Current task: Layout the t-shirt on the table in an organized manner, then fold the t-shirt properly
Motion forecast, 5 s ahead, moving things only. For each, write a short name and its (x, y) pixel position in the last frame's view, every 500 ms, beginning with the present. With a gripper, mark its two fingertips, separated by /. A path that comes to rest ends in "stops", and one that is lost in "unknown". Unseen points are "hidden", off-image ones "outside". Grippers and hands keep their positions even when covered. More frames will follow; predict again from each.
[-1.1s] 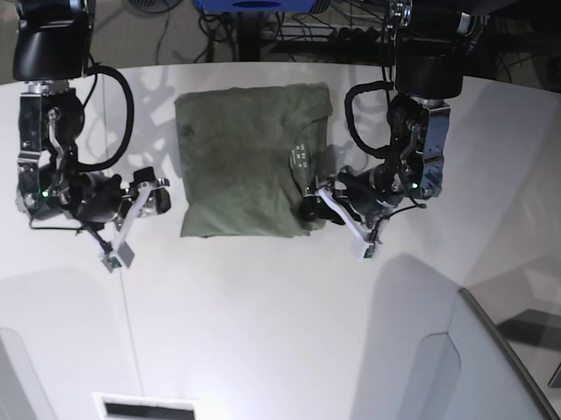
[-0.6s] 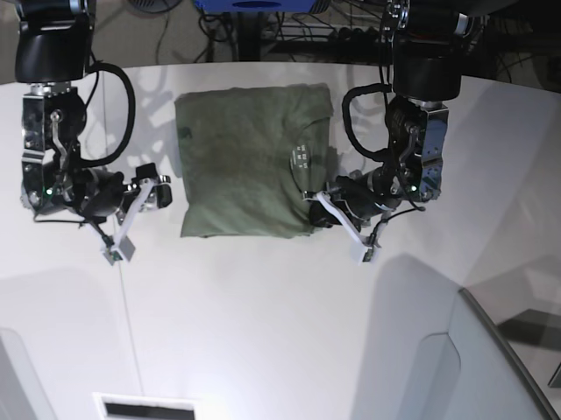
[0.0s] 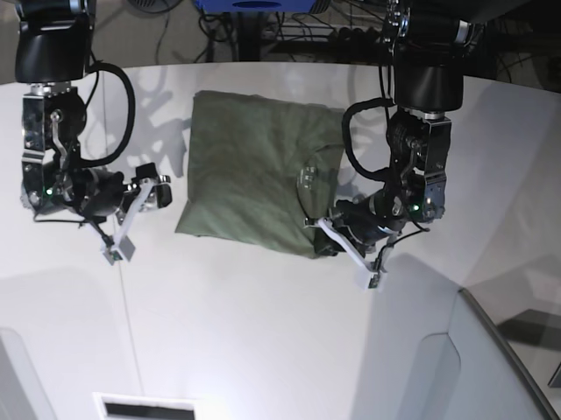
green t-shirt: (260, 172) (260, 172) (260, 171) (260, 171) (260, 171) (260, 171) (260, 171) (253, 184) (253, 193) (253, 198) (252, 199)
robot's left gripper: (322, 250)/(320, 250) (352, 256)/(305, 257) (326, 219)/(326, 219) (293, 187)/(293, 187) (287, 207)/(287, 207) (265, 117)/(265, 117) (295, 140)/(295, 140) (302, 175)/(302, 175) (312, 211)/(312, 211) (300, 228)/(299, 228) (289, 250)/(289, 250)
robot's right gripper: (175, 203)/(147, 209) (195, 192)/(167, 202) (193, 226)/(192, 226) (210, 225)/(209, 226) (193, 234)/(192, 234) (193, 247)/(193, 248) (202, 228)/(202, 228) (180, 211)/(180, 211) (184, 179)/(184, 179) (164, 135)/(164, 135) (145, 199)/(145, 199)

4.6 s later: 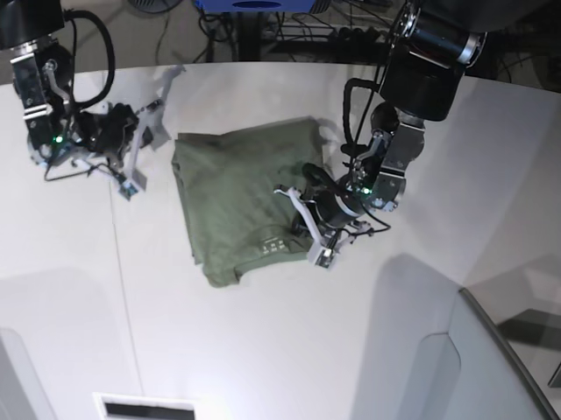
robot's left gripper: (296, 233)/(296, 233) (274, 218)/(274, 218) (332, 164)/(332, 164) (327, 191)/(327, 191) (322, 212)/(322, 212) (347, 225)/(347, 225) (425, 153)/(425, 153) (415, 104)/(415, 104) (408, 11)/(408, 11) outside (364, 7)/(364, 7)
robot's right gripper: (158, 141)/(157, 141) (147, 205)/(146, 205) (167, 188)/(166, 188) (191, 155)/(191, 155) (194, 148)/(194, 148) (171, 167)/(171, 168) (173, 165)/(173, 165) (142, 151)/(141, 152) (127, 19)/(127, 19) outside outside

